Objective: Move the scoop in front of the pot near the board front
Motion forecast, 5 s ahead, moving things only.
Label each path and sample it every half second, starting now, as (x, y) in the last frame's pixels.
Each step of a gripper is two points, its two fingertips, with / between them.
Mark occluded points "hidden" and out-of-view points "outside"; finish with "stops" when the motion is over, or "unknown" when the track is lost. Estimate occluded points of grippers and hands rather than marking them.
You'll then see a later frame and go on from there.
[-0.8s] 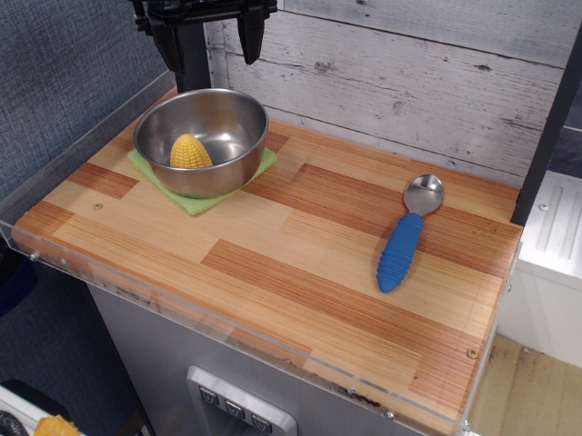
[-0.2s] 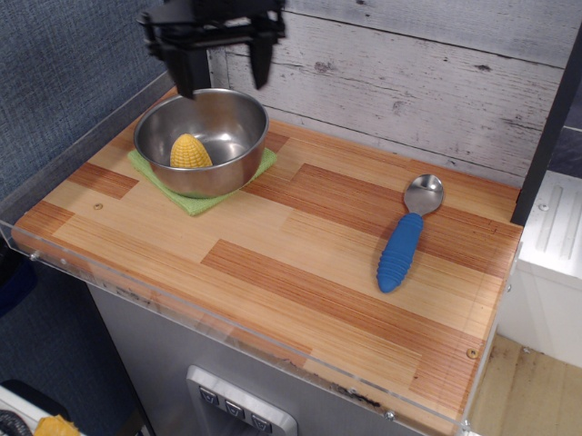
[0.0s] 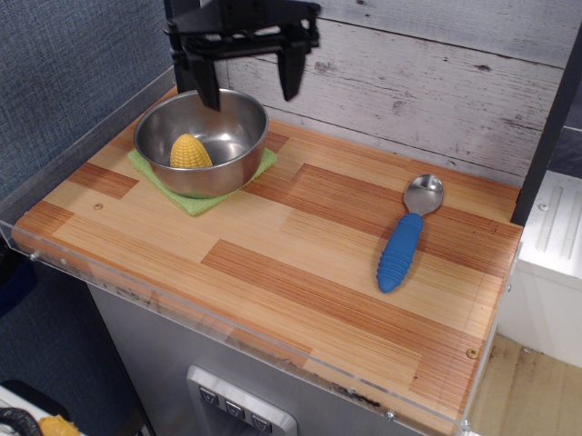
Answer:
spoon with blue handle: (408, 233) (408, 233) (408, 233) (405, 233) (402, 233) (395, 210) (384, 172) (296, 168) (183, 191) (145, 219) (149, 231)
black robot gripper: (215, 111)/(289, 100) (270, 189)/(354, 185) (315, 237)/(397, 242) (341, 244)/(405, 248) (368, 250)/(414, 255) (371, 230)/(412, 233) (359, 193)/(404, 192) (281, 197)/(324, 182) (184, 228)/(221, 197) (153, 253)/(180, 220) (159, 263)/(184, 230)

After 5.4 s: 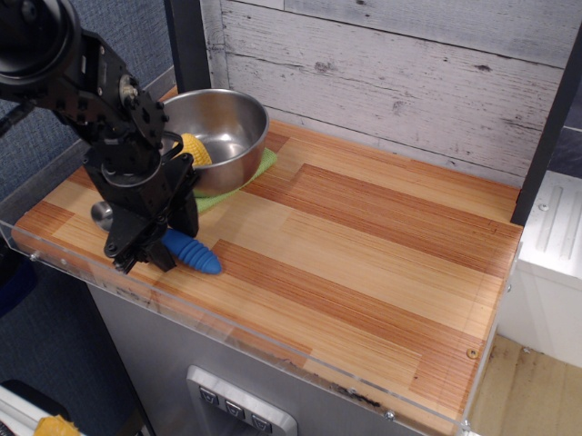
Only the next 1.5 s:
black robot gripper: (168, 270)/(192, 236) (168, 273)/(204, 223) (157, 238)/(201, 184) (147, 203)/(198, 146)

